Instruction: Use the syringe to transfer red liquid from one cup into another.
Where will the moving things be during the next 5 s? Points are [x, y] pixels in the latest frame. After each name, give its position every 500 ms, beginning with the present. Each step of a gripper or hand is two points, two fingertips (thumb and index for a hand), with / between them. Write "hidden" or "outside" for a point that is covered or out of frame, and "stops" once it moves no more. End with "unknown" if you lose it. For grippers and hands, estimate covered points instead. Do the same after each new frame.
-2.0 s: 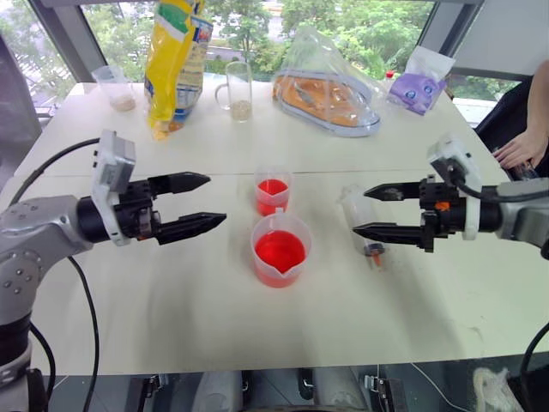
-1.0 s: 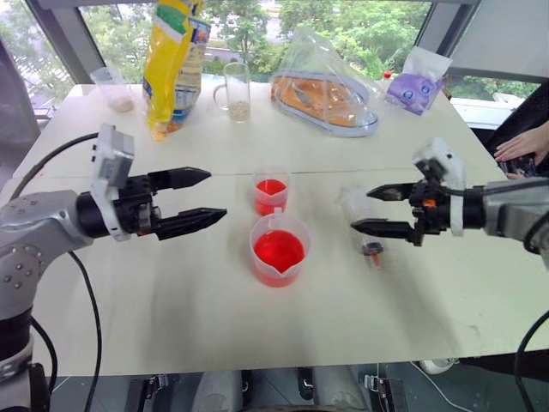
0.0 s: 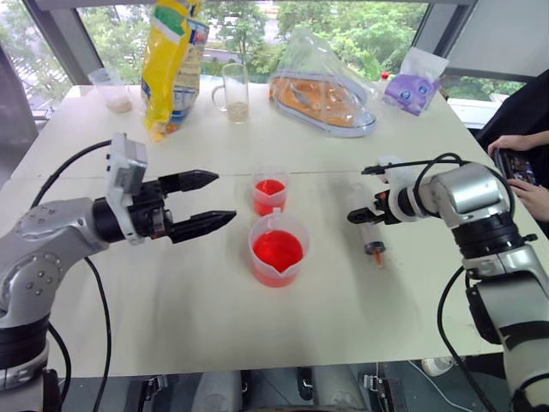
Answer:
clear plastic syringe: [365, 221] [370, 198] [328, 116] [284, 176] [274, 221] [276, 221] [277, 221] [278, 221] [279, 218] [280, 215] [276, 210]
left gripper: [220, 176]/[237, 213] [220, 169]/[237, 207] [223, 139]/[238, 178] [233, 133]/[240, 172] [240, 173]/[241, 218] [256, 183]/[256, 228] [266, 186]/[268, 227] [269, 187]/[273, 207] [273, 182]/[277, 190] [274, 173]/[278, 182] [267, 164]/[272, 181]
right gripper: [371, 208]/[347, 218] [364, 181]/[345, 192] [330, 95]/[303, 114] [289, 160]/[261, 180] [274, 201]/[253, 226] [276, 200]/[256, 225] [277, 202]/[257, 226] [279, 202]/[258, 227] [281, 199]/[259, 224] stops
hand on the left: [501, 150]/[490, 157] [498, 148]/[486, 154] outside [491, 135]/[476, 134] [492, 134]/[477, 133] [493, 132]/[478, 132] [493, 132]/[477, 132] [494, 132]/[479, 133] stops

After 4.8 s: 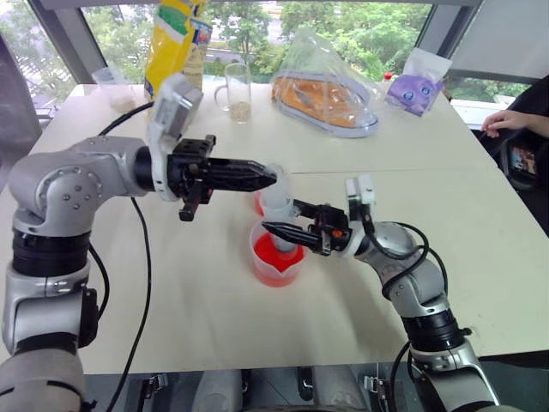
clear plastic syringe: [279, 214] [273, 203] [276, 188] [271, 145] [268, 111] [268, 113] [268, 119] [266, 123] [266, 124] [263, 123] [266, 120]
left gripper: [274, 171]/[278, 179] [257, 154]/[263, 185] [210, 148]/[216, 179] [207, 110]/[220, 139] [214, 70]/[235, 94] [256, 48]/[269, 55] [264, 60]/[269, 64] [261, 70]/[267, 75] [260, 76]/[266, 81] [244, 61]/[264, 72] [214, 88]/[239, 111]
right gripper: [282, 200]/[262, 224] [274, 191]/[251, 217] [281, 175]/[256, 198] [277, 134]/[252, 152] [274, 103]/[249, 117] [273, 105]/[249, 118] [274, 111]/[250, 125] [272, 112]/[248, 127] [271, 112]/[247, 127] [268, 109]/[244, 123] [272, 101]/[247, 114]
hand on the left: [496, 131]/[481, 130] [497, 130]/[483, 130] [501, 126]/[489, 122] outside outside outside outside outside outside outside outside
hand on the right: outside outside outside outside [531, 198]/[521, 199] [528, 192]/[518, 194] [526, 188]/[516, 191] [539, 186]/[532, 192] [545, 186]/[539, 194] stops

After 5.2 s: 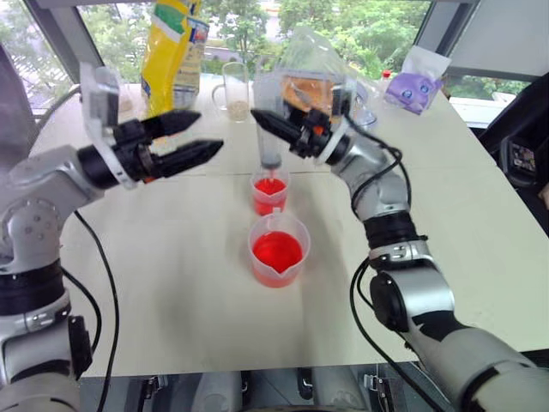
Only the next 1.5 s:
clear plastic syringe: [269, 118] [332, 144] [373, 224] [376, 226]
left gripper: [202, 113]/[224, 142] [221, 159]/[238, 191] [228, 167]/[243, 202] [227, 170]/[242, 206]
right gripper: [275, 98]/[250, 111] [333, 125]/[310, 138] [372, 201]/[349, 209] [377, 198]/[351, 204]

